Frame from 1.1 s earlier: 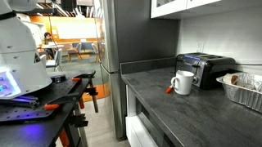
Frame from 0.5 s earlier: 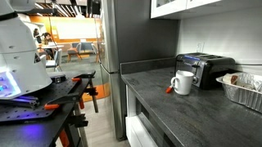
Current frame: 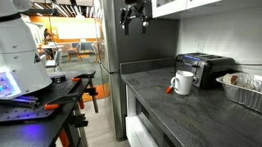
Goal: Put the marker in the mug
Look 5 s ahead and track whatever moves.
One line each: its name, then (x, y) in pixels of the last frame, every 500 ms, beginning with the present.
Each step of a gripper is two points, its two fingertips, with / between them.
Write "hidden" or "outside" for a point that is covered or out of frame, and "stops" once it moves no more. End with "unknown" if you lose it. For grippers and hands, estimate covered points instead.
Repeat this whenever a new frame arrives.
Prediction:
marker with orange cap: (172, 87) (172, 87) (172, 87) (172, 87) (172, 87) (172, 87) (172, 87) (172, 87) (172, 87) (172, 85) (172, 77)
gripper: (143, 33)/(128, 35) (156, 50)/(141, 50) (157, 58)/(143, 58) (157, 58)/(144, 58) (162, 58)/(149, 60) (170, 67)/(157, 69) (173, 75)/(160, 75) (177, 80)/(164, 80) (179, 84)/(168, 83) (174, 85)/(171, 85) (174, 74)/(172, 74)

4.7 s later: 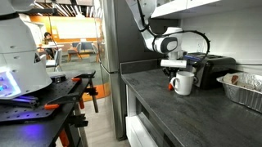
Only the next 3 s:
marker with orange cap: (172, 83) (172, 73) (171, 64) (176, 62) (181, 61) (185, 64) (188, 67)
gripper: (174, 81)/(171, 81) (173, 69)/(171, 69) (174, 58)/(171, 59) (178, 54)/(175, 54) (184, 53)/(181, 53) (192, 54)/(189, 54) (195, 64)/(188, 63)

